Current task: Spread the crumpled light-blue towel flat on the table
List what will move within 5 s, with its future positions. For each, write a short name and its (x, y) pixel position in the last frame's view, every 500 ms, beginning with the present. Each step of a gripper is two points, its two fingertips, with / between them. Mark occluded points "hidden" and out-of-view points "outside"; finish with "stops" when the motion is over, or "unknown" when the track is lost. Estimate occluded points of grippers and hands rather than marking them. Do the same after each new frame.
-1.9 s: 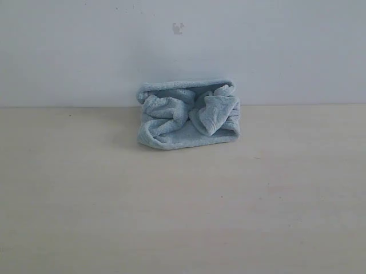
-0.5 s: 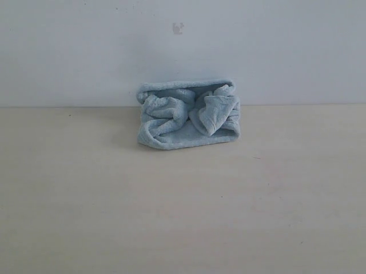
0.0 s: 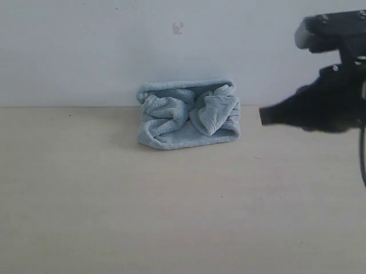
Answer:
light-blue towel: (189, 115) (189, 115) (189, 115) (191, 117) (194, 121) (233, 138) (275, 179) (283, 187) stops
right gripper: (261, 118)/(261, 114) (245, 98)/(241, 77) (222, 101)/(220, 84) (228, 103)/(221, 87) (241, 104)/(227, 89) (293, 116)/(275, 103) (337, 174)/(331, 167) (337, 183)/(335, 177) (335, 179)/(332, 172) (333, 175)/(331, 170) (333, 174)/(330, 168)

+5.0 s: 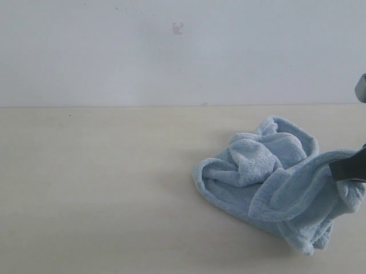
light-blue towel: (281, 185) (280, 185) (280, 184) (280, 183) (279, 182) (279, 182) (278, 181) (278, 180) (273, 175) (268, 170) (220, 143)
left gripper: outside outside (19, 179)/(18, 175) (60, 165)/(59, 161) (107, 162)/(103, 154) (154, 158)/(147, 147) (195, 157)/(187, 143) (212, 166)/(205, 152) (206, 169)/(204, 166) (185, 142)/(183, 139) (110, 60)/(110, 50)
right gripper: (333, 174)/(330, 168) (332, 173)/(329, 167) (330, 171)/(327, 164) (329, 168)/(327, 162) (329, 167)/(326, 161) (329, 165)/(326, 160) (328, 164)/(326, 158) (328, 163)/(325, 157) (327, 162)/(325, 155) (336, 159)/(334, 154) (336, 142)/(335, 136)

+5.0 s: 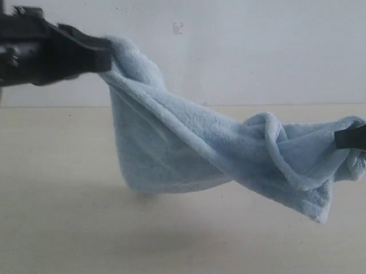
light-blue towel: (220, 143) (165, 167) (110, 190) (54, 214) (80, 225) (113, 244) (125, 248) (131, 244) (136, 236) (223, 196) (273, 178)
left gripper: (110, 60)/(110, 50) (75, 70)/(75, 61) (41, 80)/(40, 72) (7, 89)/(5, 83) (57, 98)/(55, 91) (128, 143)/(126, 137) (153, 149)/(151, 145) (162, 143)/(161, 138) (163, 137)/(163, 131) (162, 148)/(159, 141) (151, 214)/(145, 210)
right gripper: (336, 142)/(335, 136) (334, 148)/(333, 143) (333, 155)/(332, 149) (331, 161)/(330, 155) (271, 196)/(286, 170) (214, 185)/(235, 149) (183, 192)/(203, 152) (173, 188)/(188, 154) (188, 158)/(190, 147) (273, 68)/(275, 62) (331, 21)/(334, 16)

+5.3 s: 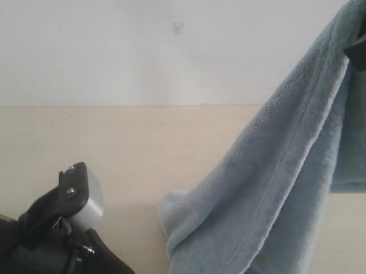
light-blue towel: (279, 178) (280, 177) (277, 173) (279, 174) (283, 191) (245, 207) (207, 222) (195, 191) (184, 181) (186, 194) (186, 194)
left gripper: (140, 273)/(133, 273) (146, 273)/(140, 273) (161, 273)/(156, 273) (163, 273)/(160, 273) (163, 273)/(160, 271) (104, 212)/(101, 208) (44, 150)/(42, 145) (50, 102)/(48, 98) (40, 73)/(38, 69) (38, 126)/(37, 118) (39, 160)/(39, 149)
right gripper: (348, 17)/(351, 11) (348, 15)/(351, 9) (345, 13)/(348, 7) (344, 13)/(347, 7) outside outside outside outside (290, 60)/(278, 49) (296, 81)/(279, 66) (308, 125)/(288, 113)

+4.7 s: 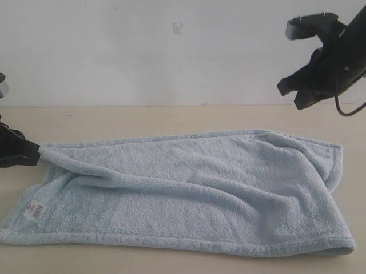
light-blue towel: (186, 194) (186, 194) (186, 194) (186, 194) (186, 194) (188, 190) (189, 188) (189, 188) (184, 188) (155, 191) (133, 195)
left gripper: (38, 159)/(39, 149) (39, 160)/(39, 150) (39, 158)/(40, 148) (39, 156)/(40, 146) (39, 154)/(40, 144) (39, 154)/(40, 144) (45, 158)/(44, 148) (67, 181)/(65, 175) (63, 194)/(61, 191) outside (4, 163)/(2, 160)
right gripper: (297, 104)/(280, 89) (316, 139)/(293, 128) (319, 142)/(297, 131) (323, 145)/(301, 133) (327, 148)/(305, 136) (355, 144)/(335, 132) (359, 124)/(339, 108) (348, 108)/(330, 85) (342, 106)/(327, 80) (327, 111)/(320, 81) (302, 124)/(304, 92)

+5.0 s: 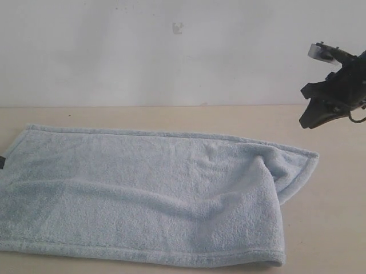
light-blue towel: (133, 195) (133, 195) (133, 195) (133, 195) (133, 195) (133, 195) (133, 195) (133, 194) (131, 188) (135, 186) (144, 189)
left gripper: (4, 163)/(2, 160) (24, 154)/(23, 151) (37, 147)/(36, 144) (37, 143)/(36, 140) (38, 139)/(36, 136) (38, 137)/(37, 134) stops
right gripper: (302, 124)/(304, 92) (286, 189)/(291, 160) (275, 233)/(281, 207) (270, 247)/(276, 223) (266, 261)/(271, 239) (262, 269)/(267, 249) (254, 260)/(262, 241) (248, 255)/(253, 245) (268, 201)/(270, 196) (283, 164)/(283, 159) (284, 161)/(282, 156)

